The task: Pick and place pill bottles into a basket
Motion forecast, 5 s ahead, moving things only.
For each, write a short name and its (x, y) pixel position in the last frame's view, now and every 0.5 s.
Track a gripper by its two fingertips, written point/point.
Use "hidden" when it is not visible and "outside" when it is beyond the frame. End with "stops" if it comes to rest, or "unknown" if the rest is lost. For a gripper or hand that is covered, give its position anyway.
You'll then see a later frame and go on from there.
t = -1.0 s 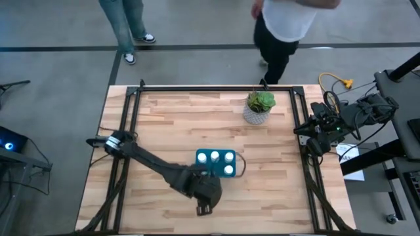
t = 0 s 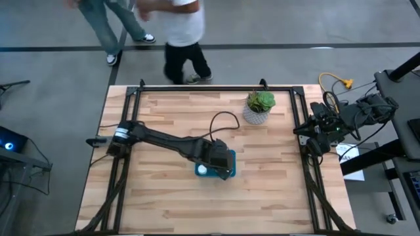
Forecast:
robot's left gripper: (216, 160)/(222, 165) (214, 162)/(219, 167) (214, 163)/(219, 168) (214, 163)/(221, 169) (213, 162)/(221, 170) (212, 163)/(220, 171) (208, 144)/(217, 152) (188, 117)/(193, 126) (166, 105)/(167, 105) (158, 116)/(158, 116) (151, 127)/(151, 127)
robot's right gripper: (293, 132)/(293, 131) (293, 132)/(293, 131) (293, 132)/(293, 131) (293, 132)/(293, 131) (293, 133)/(293, 132) (293, 133)/(293, 132) (294, 135)/(294, 134) (315, 107)/(314, 107) (310, 96)/(310, 96) (299, 102)/(299, 102) (298, 101)/(298, 101)

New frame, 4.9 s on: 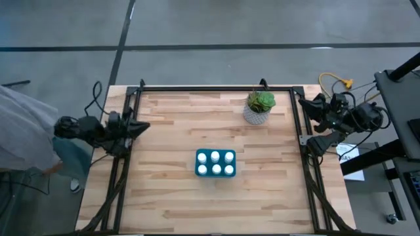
robot's left gripper: (154, 126)/(154, 126) (154, 145)/(154, 145) (155, 151)/(155, 151) (164, 154)/(164, 154) (166, 155)/(166, 155) stops
robot's right gripper: (298, 100)/(298, 100) (296, 100)/(296, 100) (296, 101)/(296, 101) (293, 113)/(293, 113) (286, 131)/(286, 131) (276, 146)/(276, 146) (270, 154)/(270, 154) stops

